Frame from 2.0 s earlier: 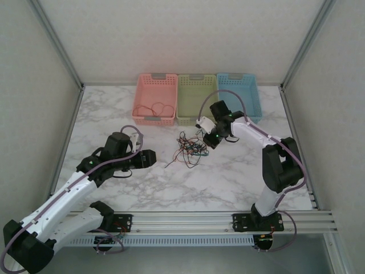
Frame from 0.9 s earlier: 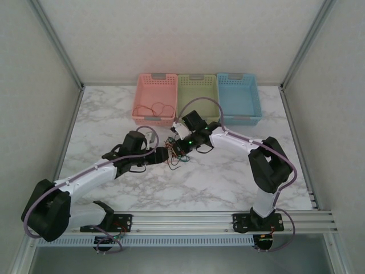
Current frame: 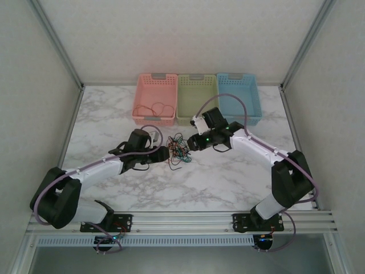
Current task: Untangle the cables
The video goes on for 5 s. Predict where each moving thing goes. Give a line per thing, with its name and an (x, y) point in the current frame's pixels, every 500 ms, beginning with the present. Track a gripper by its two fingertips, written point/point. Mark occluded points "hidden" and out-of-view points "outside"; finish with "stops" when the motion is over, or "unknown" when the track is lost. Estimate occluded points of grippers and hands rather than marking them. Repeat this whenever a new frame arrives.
robot's left gripper: (161, 153)/(168, 152) (161, 145)/(169, 144) (159, 148)/(167, 146) (158, 150)/(166, 148) (158, 150)/(165, 149) (158, 150)/(165, 149) (158, 151)/(165, 149) (158, 150)/(167, 149) (159, 149)/(169, 148) (157, 141)/(167, 141) (170, 146)/(178, 147)
robot's right gripper: (191, 139)/(197, 138) (184, 129)/(189, 130) (180, 133)/(184, 135) (180, 135)/(185, 137) (180, 134)/(185, 135) (180, 137)/(184, 139) (181, 139)/(182, 139) (182, 130)/(182, 130) (182, 132)/(182, 132) (188, 141)/(188, 141) (186, 142)/(186, 142)

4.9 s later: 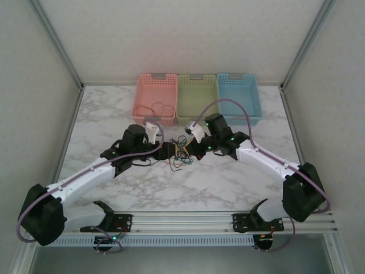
orange cable: (177, 155) (177, 156) (177, 156) (178, 156) (180, 156) (184, 158) stops
short teal cable: (186, 158) (186, 158) (186, 158) (187, 157) (193, 156) (200, 160) (198, 162) (195, 160) (196, 158) (196, 154) (194, 152)
dark green cable: (183, 155) (184, 155) (184, 155) (184, 155) (185, 157) (186, 158) (185, 160) (184, 162) (185, 162) (186, 160) (188, 158)
robot's left gripper: (168, 145)/(176, 146) (173, 146)/(181, 149) (180, 145)/(185, 148) (183, 145)/(183, 145) (179, 143)/(179, 143) (177, 144)/(177, 144) (176, 145)/(181, 147) (176, 146)/(183, 151) (181, 148)/(186, 153) (183, 151)/(187, 155) (190, 151)/(192, 153)
robot's right gripper: (186, 142)/(187, 142) (187, 141)/(187, 141) (187, 141)/(187, 141) (188, 141)/(188, 141) (192, 144)/(192, 144) (202, 151)/(202, 151) (193, 154)/(193, 154) (190, 152)/(190, 152) (190, 151)/(190, 151) (191, 140)/(191, 140) (189, 141)/(190, 141)

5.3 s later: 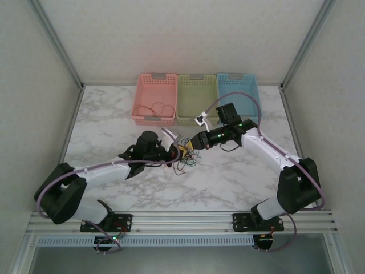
orange cable: (183, 159) (179, 159) (178, 159) (177, 159) (185, 156) (190, 147) (194, 139) (192, 135) (191, 130) (190, 125) (190, 123)
short teal cable: (193, 153) (187, 155) (185, 156) (184, 155) (199, 145) (207, 119) (212, 97) (208, 91) (208, 78) (207, 82) (206, 84)
black cable: (185, 155) (182, 154) (180, 154) (179, 154) (181, 154) (183, 153) (186, 151) (186, 152) (189, 151) (197, 146) (202, 143)
dark green cable: (189, 158) (185, 158) (183, 159) (183, 159) (184, 161) (187, 159) (189, 157) (189, 158) (191, 156) (199, 148) (203, 143)
robot's left gripper: (185, 148)/(185, 149) (173, 148)/(173, 148) (171, 150)/(171, 150) (171, 150)/(171, 150) (168, 150)/(168, 150) (165, 152)/(165, 152) (164, 154)/(164, 154) (164, 155)/(164, 155) (163, 156)/(163, 157) (163, 152)/(166, 154) (167, 137)/(178, 143)
robot's right gripper: (189, 141)/(192, 141) (196, 142)/(202, 141) (191, 146)/(197, 145) (185, 143)/(190, 143) (203, 130)/(203, 130) (223, 98)/(223, 98) (220, 78)/(220, 78) (215, 77)/(215, 78) (230, 33)/(230, 33) (234, 39)/(234, 39) (221, 67)/(221, 67)

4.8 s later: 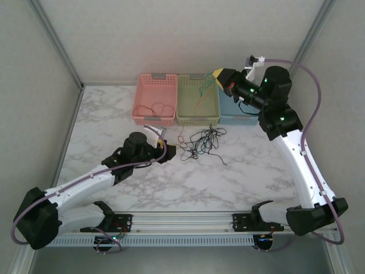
orange cable: (189, 122) (191, 125) (192, 126) (192, 126) (173, 133) (155, 140) (146, 143) (129, 91) (151, 79) (155, 91) (159, 102)
short teal cable: (206, 84) (206, 84) (208, 86) (209, 88) (230, 94) (250, 99) (255, 107) (245, 115) (240, 121) (239, 123) (238, 124)
robot's left gripper: (165, 139)/(175, 144) (182, 120)/(193, 127) (198, 112)/(207, 119) (203, 116)/(204, 116) (172, 123)/(172, 123) (145, 119)/(145, 119) (137, 118)/(137, 118) (134, 55)/(134, 55) (154, 51)/(154, 51) (157, 68)/(157, 68) (139, 97)/(139, 97)
robot's right gripper: (220, 66)/(220, 66) (222, 65)/(222, 65) (222, 67)/(222, 67) (225, 70)/(225, 70) (247, 75)/(247, 76) (269, 87)/(269, 88) (271, 95)/(272, 96) (261, 101)/(261, 101) (256, 106)/(256, 106) (256, 108)/(257, 108) (254, 109)/(255, 109)

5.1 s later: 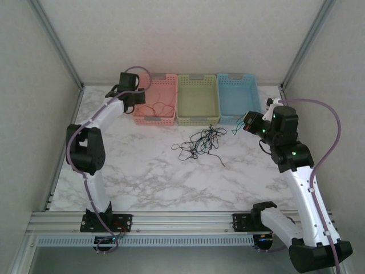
orange cable: (159, 104) (152, 79) (151, 56) (155, 46) (154, 40) (155, 46) (159, 61) (158, 100) (161, 103) stops
short teal cable: (238, 124) (236, 124) (236, 124) (231, 122) (225, 120) (223, 120) (223, 122) (224, 122) (220, 118) (200, 96) (193, 97)
robot's left gripper: (138, 94)/(138, 94) (139, 54)/(139, 54) (140, 30)/(140, 30) (143, 16)/(144, 16) (144, 8)/(145, 8) (143, 11)/(143, 11) (156, 37)/(156, 37) (159, 77)/(161, 77) (144, 85)/(159, 84) (123, 101)/(139, 99) (118, 140)/(132, 138)
robot's right gripper: (254, 109)/(254, 109) (252, 108)/(252, 108) (251, 108)/(252, 108) (247, 107)/(247, 108) (236, 106)/(236, 106) (234, 106)/(234, 106) (234, 108)/(234, 109) (235, 109)/(235, 109) (228, 103)/(228, 103) (207, 78)/(208, 78) (197, 77)/(202, 81)

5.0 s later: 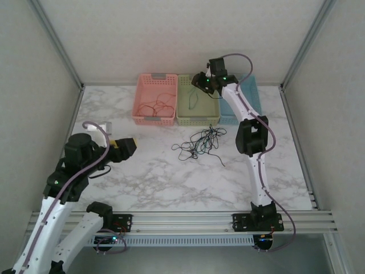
black cable: (201, 144) (201, 144) (201, 144) (200, 144) (197, 145) (196, 149) (185, 165) (179, 176) (179, 177) (179, 175) (179, 172)
dark green cable: (203, 143) (203, 143) (203, 143) (203, 143) (200, 144) (198, 147) (184, 164) (183, 168) (184, 170) (179, 166) (175, 163)
robot's left gripper: (118, 141)/(132, 138) (137, 155)/(149, 153) (151, 158)/(164, 156) (151, 156)/(163, 154) (149, 157)/(162, 155) (149, 157)/(162, 155) (149, 157)/(162, 155) (159, 157)/(170, 155) (169, 161)/(178, 159) (177, 160)/(181, 158) (174, 157)/(175, 157)
robot's right gripper: (197, 77)/(202, 81) (213, 96)/(221, 101) (211, 139)/(216, 141) (208, 140)/(211, 141) (206, 136)/(210, 138) (206, 137)/(207, 137) (188, 158)/(188, 158) (185, 162)/(185, 162) (186, 164)/(186, 164) (186, 164)/(186, 164) (188, 161)/(189, 161)

